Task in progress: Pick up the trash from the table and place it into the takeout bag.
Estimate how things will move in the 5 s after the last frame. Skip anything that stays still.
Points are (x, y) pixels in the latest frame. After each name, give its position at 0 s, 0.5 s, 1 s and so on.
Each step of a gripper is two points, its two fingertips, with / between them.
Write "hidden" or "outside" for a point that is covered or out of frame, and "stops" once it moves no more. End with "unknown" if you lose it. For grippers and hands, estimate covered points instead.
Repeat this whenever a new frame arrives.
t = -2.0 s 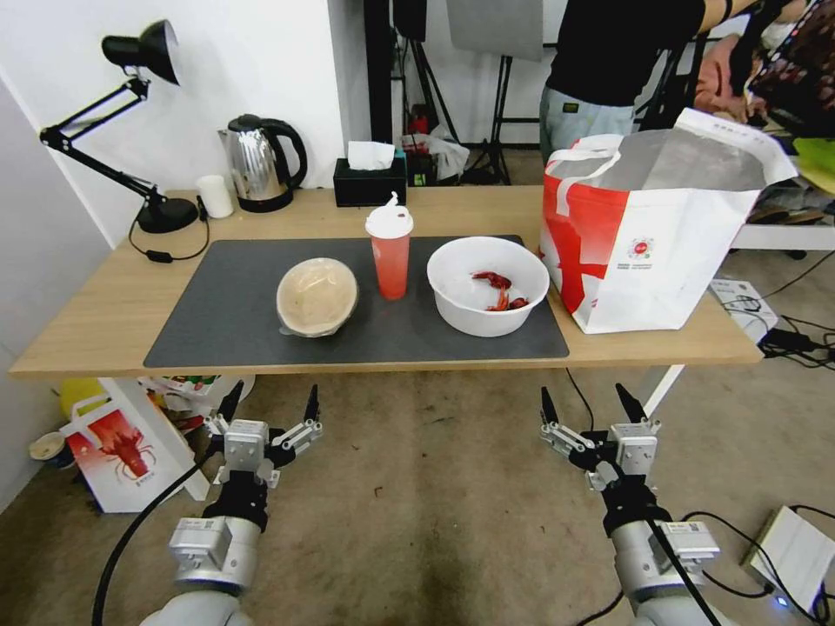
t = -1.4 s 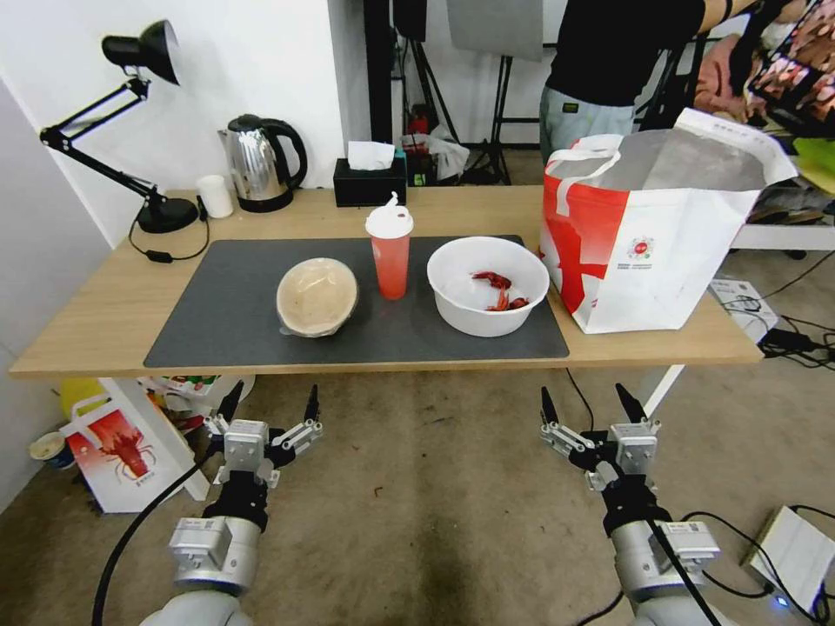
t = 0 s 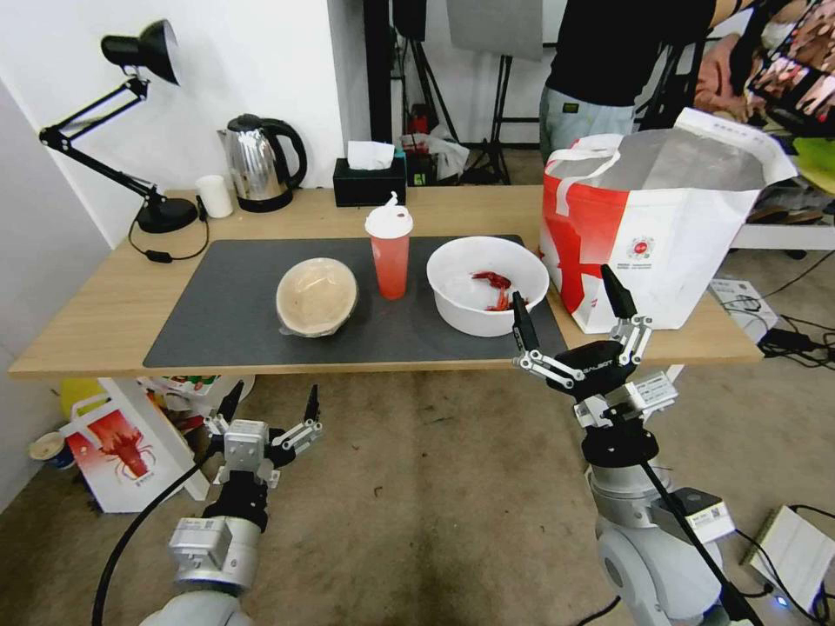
robot's right gripper: (601, 267)/(517, 294) (575, 260)/(501, 287) (539, 253)/(476, 278) (531, 209)/(474, 228) (485, 185)/(434, 208) (465, 189)/(417, 215) (452, 209)/(409, 239) (456, 222)/(416, 254) (462, 229)/(422, 261) (455, 249)/(410, 273) (461, 267)/(414, 287)

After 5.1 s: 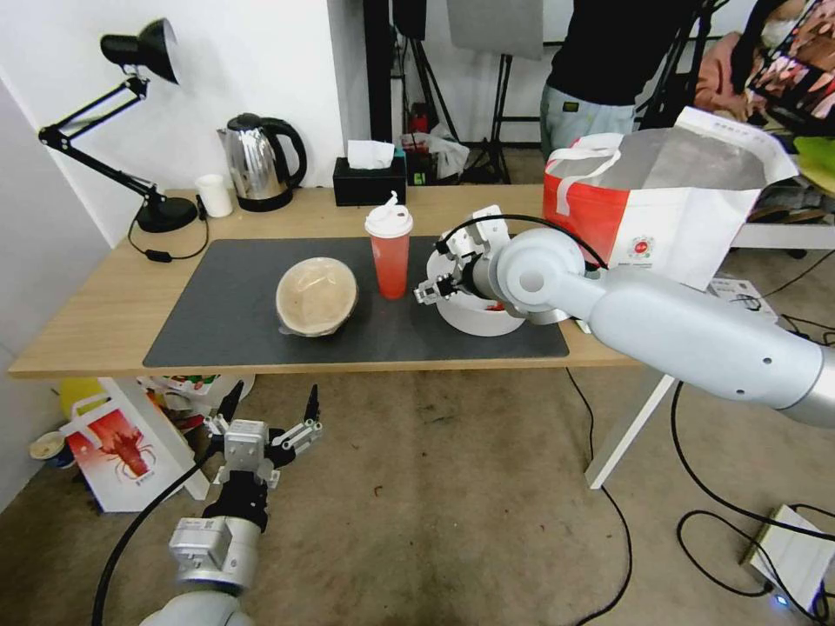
white plastic bowl with crayfish shells: (488, 286) (488, 286) (488, 286) (488, 286) (487, 286) (487, 286) (487, 285) (491, 279) (491, 270) (481, 246) (465, 206)
robot's right gripper: (461, 269)/(414, 289) (461, 278)/(414, 297) (458, 280)/(411, 297) (451, 284)/(406, 303) (447, 287)/(415, 300) (432, 291)/(426, 293) (436, 301)/(436, 301) (441, 291)/(441, 291) (442, 269)/(442, 269) (429, 252)/(429, 253) (410, 215)/(409, 216)

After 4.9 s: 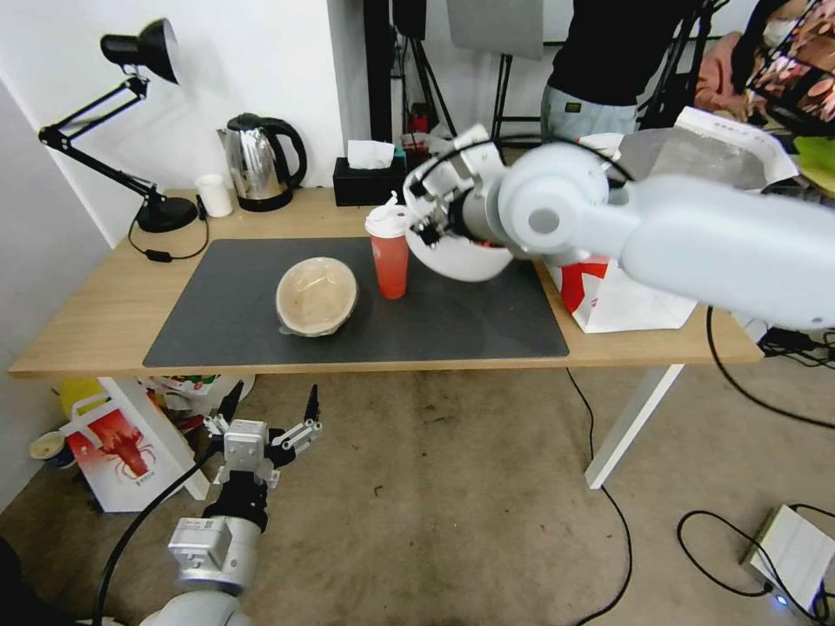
white plastic bowl with crayfish shells: (467, 220) (455, 150) (475, 87) (558, 61) (635, 91) (648, 133) (645, 162) (641, 177) (634, 186) (628, 194) (624, 200)
robot's right gripper: (414, 231)/(414, 231) (397, 158)/(397, 158) (407, 98)/(407, 98) (489, 53)/(489, 53) (575, 84)/(575, 84) (589, 120)/(589, 120) (580, 145)/(579, 145) (583, 161)/(583, 161) (601, 149)/(575, 153) (621, 131)/(566, 144) (600, 44)/(541, 60)

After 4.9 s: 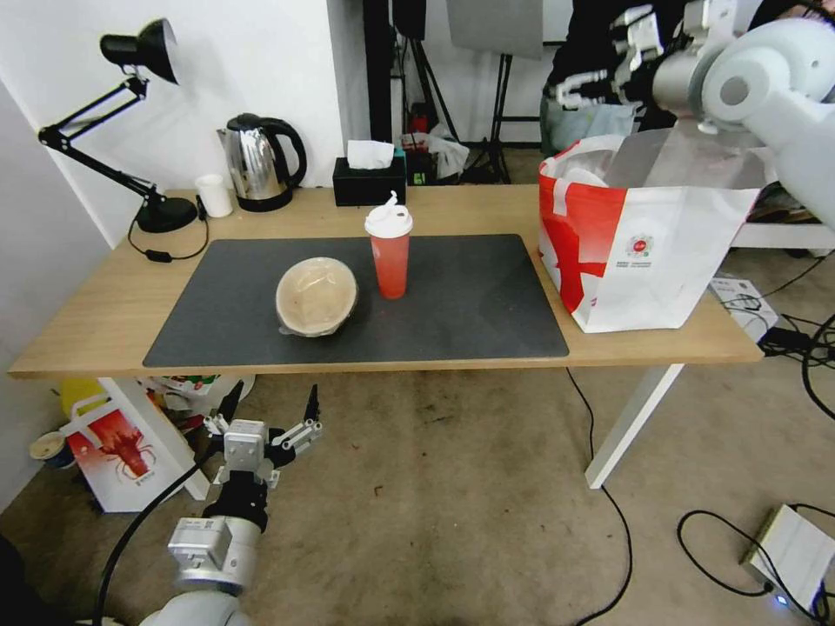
robot's right gripper: (601, 71)/(544, 85) outside (550, 32)/(493, 44) (564, 141)/(492, 170) (569, 265)/(493, 281) (557, 321)/(481, 336) (543, 345)/(467, 365) (531, 370)/(460, 394) (539, 371)/(468, 393) (540, 359)/(468, 380) (515, 264)/(457, 285)

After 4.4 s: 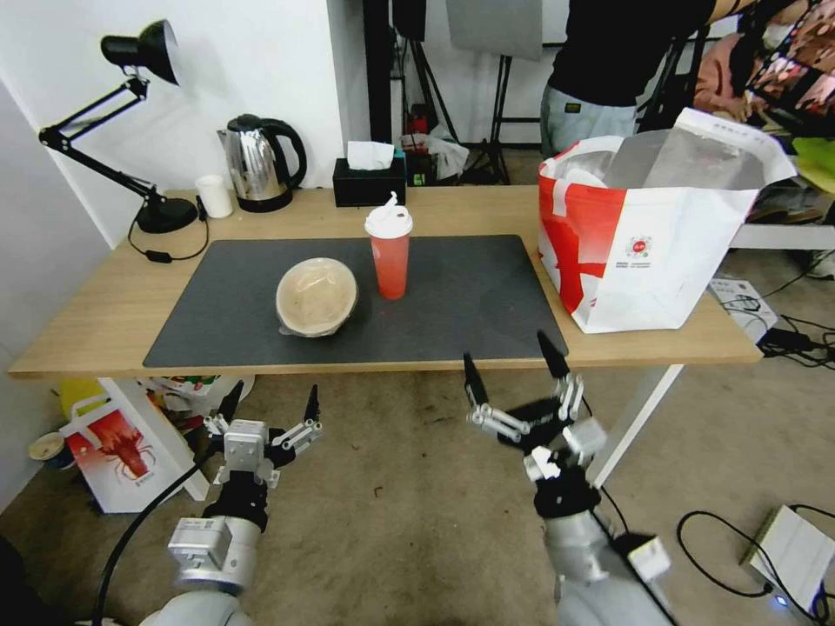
robot's right gripper: (540, 366)/(469, 387) (524, 266)/(464, 287) (477, 249)/(426, 272) (452, 258)/(406, 277) (437, 255)/(391, 274) (441, 252)/(394, 268) (453, 253)/(408, 264) (449, 246)/(407, 254) (434, 249)/(392, 257) stops

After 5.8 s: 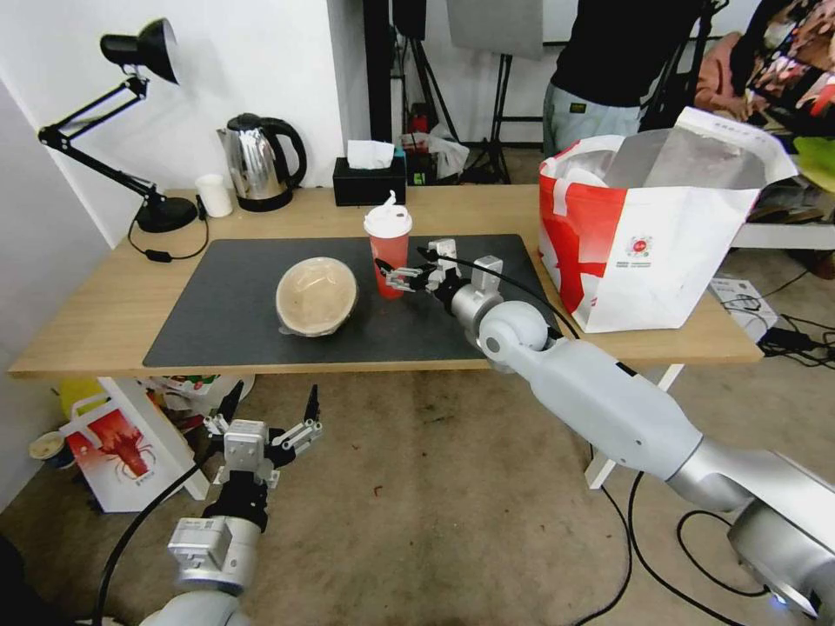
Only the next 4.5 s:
red drink cup with white lid: (389, 248) (389, 248) (390, 245) (392, 243) (397, 228) (417, 159) (509, 20) (637, 3) (698, 55) (699, 98)
robot's right gripper: (419, 249)/(378, 259) (415, 248)/(374, 259) (413, 244)/(373, 254) (402, 247)/(374, 253) (396, 244)/(385, 247) (413, 164)/(411, 164) (508, 13)/(506, 13) outside (688, 58)/(686, 58) (689, 109)/(687, 109)

